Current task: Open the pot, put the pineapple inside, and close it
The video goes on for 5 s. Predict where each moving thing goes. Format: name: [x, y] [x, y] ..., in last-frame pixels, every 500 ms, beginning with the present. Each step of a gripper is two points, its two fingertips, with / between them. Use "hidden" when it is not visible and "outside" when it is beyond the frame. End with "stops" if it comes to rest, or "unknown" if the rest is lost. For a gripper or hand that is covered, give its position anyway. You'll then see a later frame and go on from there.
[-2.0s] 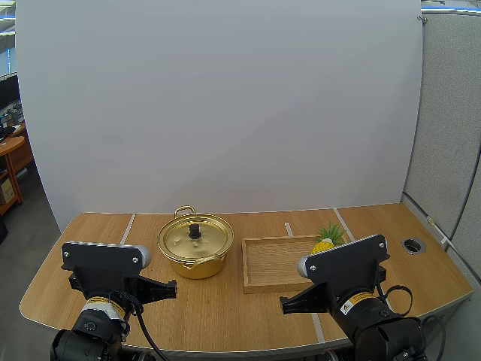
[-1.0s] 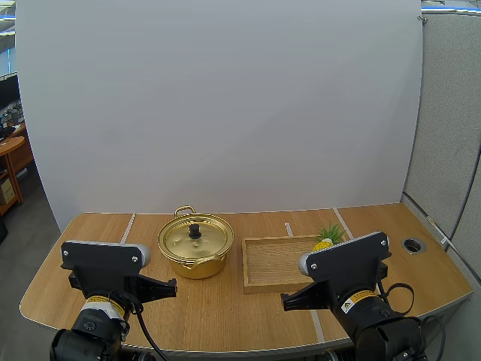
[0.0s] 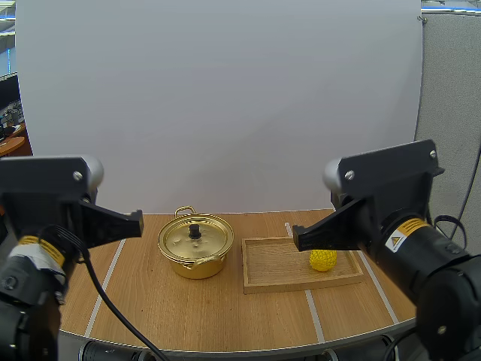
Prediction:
robot's left gripper: [95, 185]/[95, 185] [85, 178]/[85, 178] [139, 190]/[139, 190] [153, 196]/[153, 196] [140, 193]/[172, 197] [139, 195]/[176, 207] [173, 192]/[202, 207] [185, 197]/[210, 210] [187, 210]/[211, 222] [187, 219]/[210, 230] [192, 222]/[204, 228]
robot's right gripper: [338, 194]/[338, 194] [344, 216]/[344, 216] [334, 230]/[334, 230] [327, 235]/[327, 235] [312, 231]/[348, 226] [304, 231]/[345, 227] stops

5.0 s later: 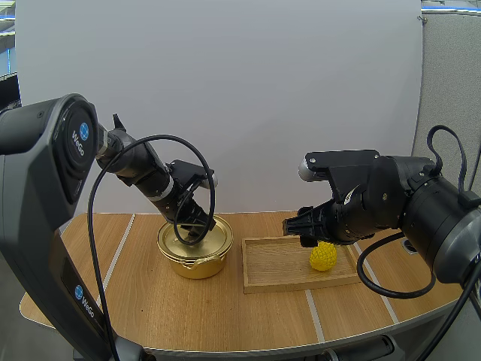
gold pot lid with black knob: [195, 236] [193, 200] [175, 74] hidden hidden hidden hidden hidden hidden hidden hidden
robot's left gripper: [192, 222]/[204, 228] [195, 216]/[203, 220] [171, 40]/[184, 46] outside stops
robot's right gripper: [304, 230]/[344, 226] [304, 230]/[344, 226] [304, 229]/[344, 226] [304, 229]/[344, 225] [304, 229]/[344, 225] [304, 229]/[344, 225] [304, 229]/[344, 225] [320, 225]/[360, 230] [315, 213]/[352, 223] [309, 228]/[343, 240] [310, 231]/[343, 244]

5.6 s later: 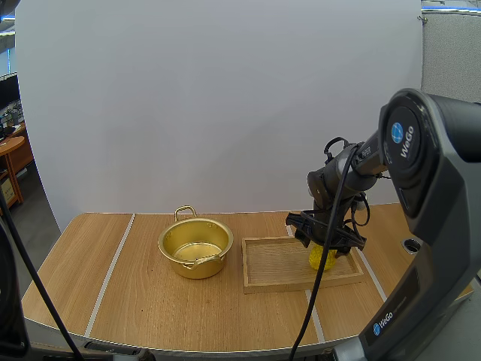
yellow toy pineapple: [325, 248] [319, 246] [317, 241] [299, 218] [232, 192] [213, 210] [197, 227] [197, 236] [200, 238] stops
robot's right gripper: [308, 242]/[339, 254] [304, 247]/[333, 258] [306, 248]/[333, 257] [282, 209]/[312, 207] [197, 199]/[227, 185] [176, 220]/[203, 204] [188, 240]/[213, 225] [186, 247]/[210, 232] [186, 249]/[212, 231] [187, 241]/[213, 224] [182, 193]/[214, 178]

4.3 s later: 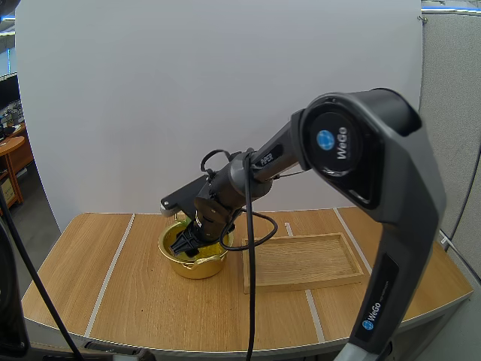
robot's right gripper: [188, 246]/[213, 229] [182, 195]/[213, 180] [193, 187]/[193, 187] [182, 192]/[182, 192] [190, 203]/[190, 203] [190, 217]/[190, 217] [191, 208]/[191, 208] [206, 134]/[206, 134] [269, 91]/[269, 91] [332, 93]/[332, 93] [325, 184]/[325, 184]

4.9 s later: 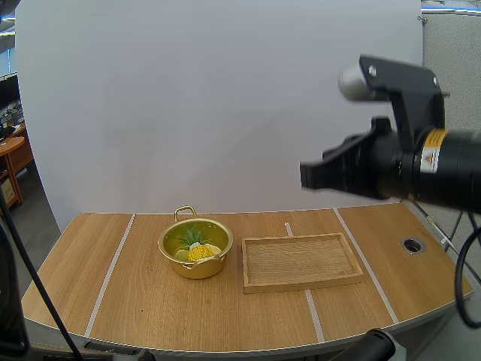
gold pot lid with black knob: hidden hidden hidden [170, 134] [180, 199] [188, 220] [192, 230] [194, 235] stops
robot's left gripper: outside outside [162, 13]/[176, 16] [172, 133]/[183, 138] [183, 187]/[192, 191] [189, 204]/[197, 209] [194, 213]/[202, 217] [196, 224]/[204, 227] [196, 224]/[204, 227] [193, 213]/[213, 223] [184, 136]/[211, 156]
robot's right gripper: [329, 169]/[329, 169] [318, 219]/[318, 219] [312, 219]/[312, 219] stops

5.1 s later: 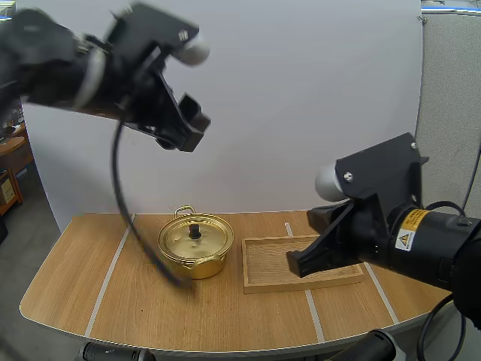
robot's left gripper: [173, 99]/[208, 127] [155, 102]/[157, 103] [147, 133]/[147, 133] [141, 142]/[141, 142] [137, 164]/[137, 165] [149, 229]/[150, 229] [163, 256]/[163, 256] [147, 258]/[147, 258] [148, 259]/[148, 259] [148, 259]/[148, 259] [144, 259]/[144, 259]
robot's right gripper: [315, 214]/[315, 214] [345, 179]/[345, 179] [353, 165]/[353, 165] [361, 154]/[361, 154] [341, 187]/[341, 187] [326, 249]/[326, 249] [328, 266]/[328, 266] stops

